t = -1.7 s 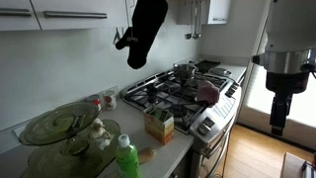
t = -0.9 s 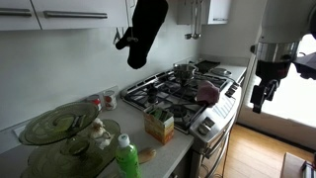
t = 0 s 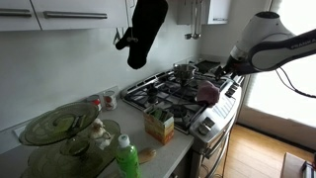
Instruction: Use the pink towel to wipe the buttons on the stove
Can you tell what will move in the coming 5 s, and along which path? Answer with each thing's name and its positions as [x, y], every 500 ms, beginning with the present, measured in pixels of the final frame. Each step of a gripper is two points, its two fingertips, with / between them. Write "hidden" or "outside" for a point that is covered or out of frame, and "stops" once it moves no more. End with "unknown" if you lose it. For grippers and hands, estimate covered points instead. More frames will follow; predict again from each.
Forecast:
pink towel: [208, 93] [208, 93] [208, 93] [208, 93] [208, 94] [210, 94] [213, 94] [222, 93] [227, 95] [220, 101] [216, 102]
gripper: [231, 78]/[217, 81] [228, 79]/[215, 81] [228, 80]/[215, 82] [223, 84]/[211, 87] [215, 88]/[206, 91] [212, 90]/[209, 91] [220, 89]/[218, 89] [239, 86]/[237, 87] [237, 91]/[234, 92] [225, 104]/[223, 104] [221, 107]/[219, 108]

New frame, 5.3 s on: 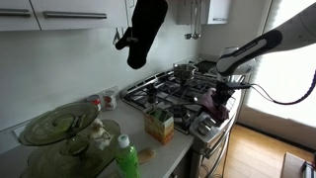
pink towel: [214, 104] [216, 102] [218, 100] [221, 98] [221, 98] [214, 101] [212, 106] [220, 107] [227, 102] [224, 104] [221, 106]
gripper: [220, 109]/[218, 109] [221, 109]/[219, 109] [225, 106]/[223, 106] [231, 101]/[228, 101] [226, 103]/[224, 102] [219, 107]/[217, 107] [219, 113]/[217, 113] [229, 114]/[226, 114] [234, 108]/[232, 108] [236, 108]/[234, 107] [228, 113]/[225, 113]

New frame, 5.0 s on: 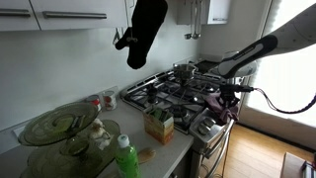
pink towel: [221, 106] [218, 110] [222, 106] [225, 101] [224, 99] [222, 90] [219, 89] [212, 89] [215, 97] stops
gripper: [228, 113]/[225, 113] [225, 116]/[223, 117] [229, 114]/[226, 114] [232, 107]/[229, 106] [230, 102]/[227, 101] [226, 88]/[223, 87] [218, 82]/[216, 82] [214, 79]/[210, 79] [216, 80]/[205, 80] [227, 83]/[213, 83] [243, 80]/[226, 80]

